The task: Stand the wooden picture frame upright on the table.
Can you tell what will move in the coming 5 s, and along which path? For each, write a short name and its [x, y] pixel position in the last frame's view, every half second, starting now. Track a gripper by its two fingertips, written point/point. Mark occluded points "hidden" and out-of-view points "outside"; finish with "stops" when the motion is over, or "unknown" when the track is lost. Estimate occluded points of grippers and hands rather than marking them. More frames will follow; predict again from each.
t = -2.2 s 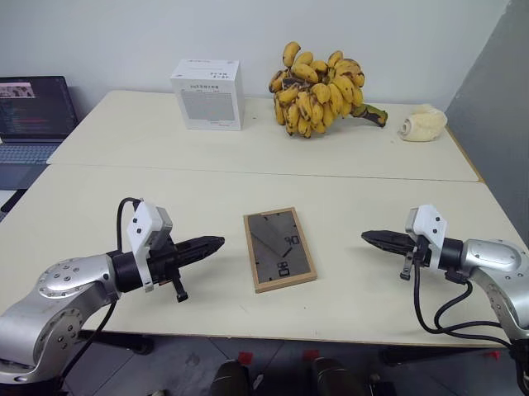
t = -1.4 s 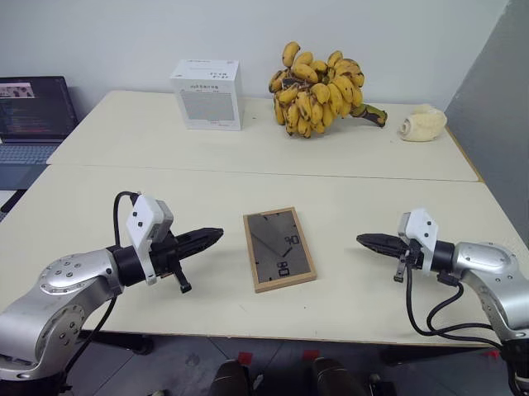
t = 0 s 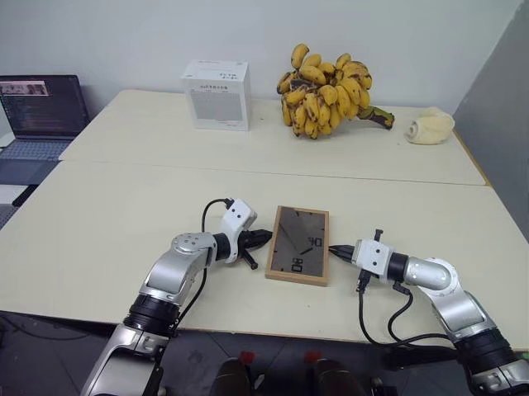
wooden picture frame: [300, 245] [298, 245] [295, 245] [294, 245] [290, 247] [283, 252] [283, 252] [283, 252] [280, 254] [277, 252] [277, 248]
left gripper: [271, 233]/[272, 235] [263, 243]/[262, 245] [258, 253]/[254, 255] [267, 261]/[262, 263] [280, 264]/[272, 266] [267, 264]/[259, 266] [259, 273]/[252, 275] [263, 275]/[256, 278] [268, 275]/[261, 278] [270, 272]/[262, 276] [270, 270]/[262, 273]
right gripper: [328, 249]/[329, 247] [337, 246]/[337, 243] [344, 244]/[345, 241] [338, 242]/[339, 240] [317, 239]/[317, 236] [317, 239]/[318, 236] [335, 250]/[336, 248] [329, 266]/[330, 263] [316, 272]/[317, 269] [308, 265]/[309, 263] [306, 264]/[307, 261]

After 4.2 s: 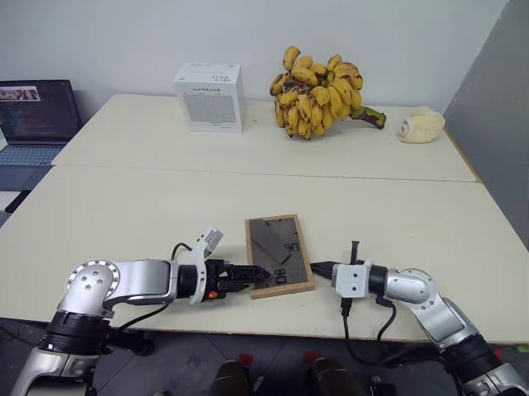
wooden picture frame: [277, 255] [277, 251] [277, 247] [278, 243] [265, 183] [298, 159] [301, 151] [298, 142] [300, 135] [293, 144] [284, 181]
left gripper: [270, 274]/[262, 277] [270, 271]/[262, 275] [270, 269]/[263, 272] [269, 266]/[262, 271] [260, 217]/[252, 217] [286, 201]/[279, 204] [288, 195]/[281, 197] [286, 182]/[279, 185] [288, 175]/[280, 177] [281, 184]/[274, 186] [269, 217]/[264, 219]
right gripper: [309, 266]/[310, 264] [307, 265]/[308, 262] [306, 263]/[306, 260] [305, 262]/[306, 259] [344, 213]/[345, 210] [322, 138]/[303, 172] [310, 120]/[287, 153] [325, 126]/[301, 159] [331, 125]/[303, 161] [342, 212]/[351, 177] [335, 172]/[345, 147]

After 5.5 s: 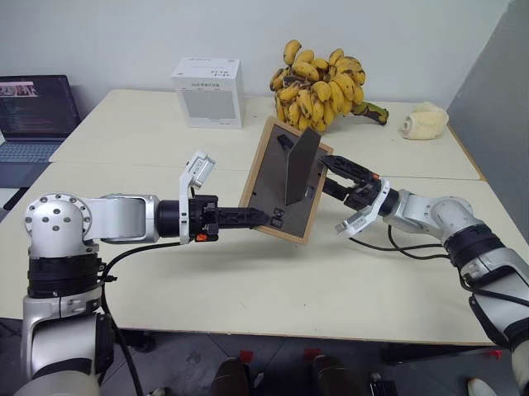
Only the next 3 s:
wooden picture frame: [286, 181] [287, 183] [287, 183] [284, 187] [276, 192] [269, 208] [262, 221]
left gripper: [269, 218]/[264, 219] [272, 220]/[266, 222] [274, 219]/[268, 221] [255, 203]/[245, 196] [229, 214]/[214, 195] [214, 227]/[195, 210] [207, 231]/[185, 215]
right gripper: [314, 181]/[320, 158] [316, 171]/[318, 153] [315, 166]/[314, 153] [311, 170]/[309, 160] [303, 190]/[301, 174] [284, 230]/[287, 214] [272, 257]/[277, 243]

